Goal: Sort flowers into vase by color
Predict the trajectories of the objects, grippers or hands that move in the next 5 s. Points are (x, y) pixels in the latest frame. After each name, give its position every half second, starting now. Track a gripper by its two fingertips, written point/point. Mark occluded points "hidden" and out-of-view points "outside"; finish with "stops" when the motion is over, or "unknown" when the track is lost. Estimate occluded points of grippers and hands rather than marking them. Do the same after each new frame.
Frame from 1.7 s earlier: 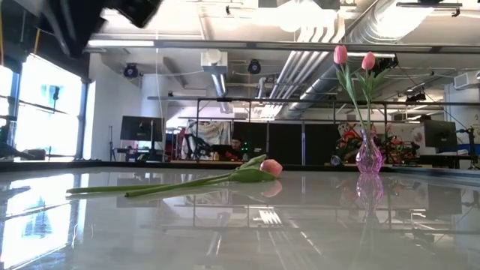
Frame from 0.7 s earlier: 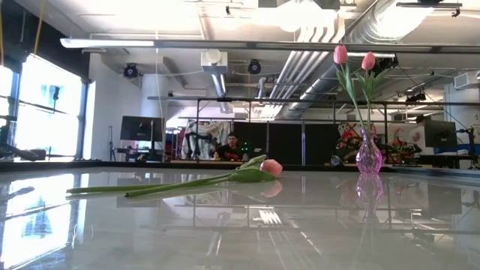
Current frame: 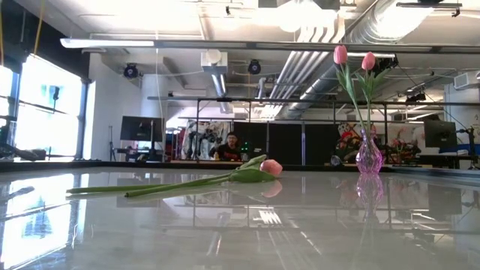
robot's left gripper: outside outside (128, 57)/(128, 57) outside outside outside outside outside outside outside outside

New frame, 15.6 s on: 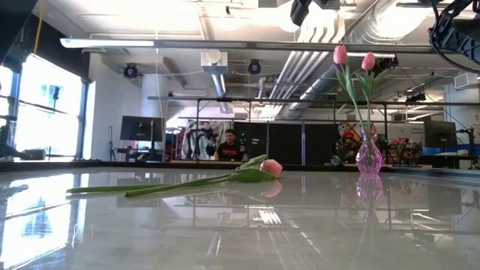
tulip with green stem and leaves: (212, 178) (212, 178) (212, 178) (212, 178) (212, 178) (212, 178) (207, 176) (221, 148) (241, 113) hidden hidden
robot's left gripper: outside outside (350, 66)/(380, 45) (250, 128)/(270, 125) (231, 165)/(248, 164) (212, 168)/(227, 169) (214, 179)/(229, 181) (216, 181)/(218, 182) (224, 132)/(224, 132) outside outside

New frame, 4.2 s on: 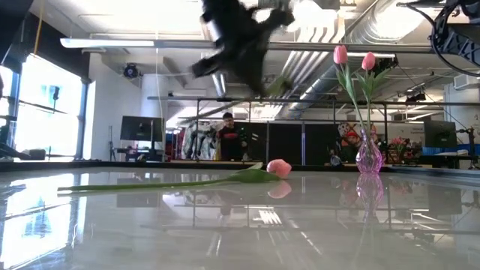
robot's left gripper: (259, 101)/(259, 101) outside outside outside outside outside outside outside outside outside outside

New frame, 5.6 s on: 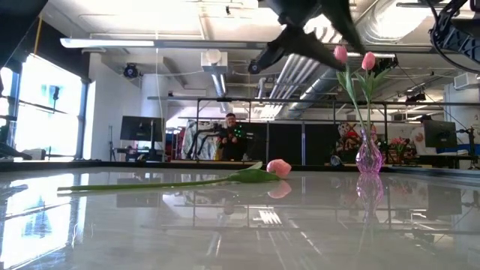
pink tulip with long green stem: (205, 180) (205, 180) (205, 180) (205, 180) (206, 180) (207, 180) (229, 162) (322, 73) (349, 12) hidden (384, 6)
robot's left gripper: (345, 69)/(361, 56) (313, 88)/(330, 78) (303, 91)/(320, 82) (249, 130)/(264, 128) (219, 170)/(233, 170) (211, 189)/(219, 190) (245, 178)/(245, 178) (358, 23)/(358, 23) outside outside outside

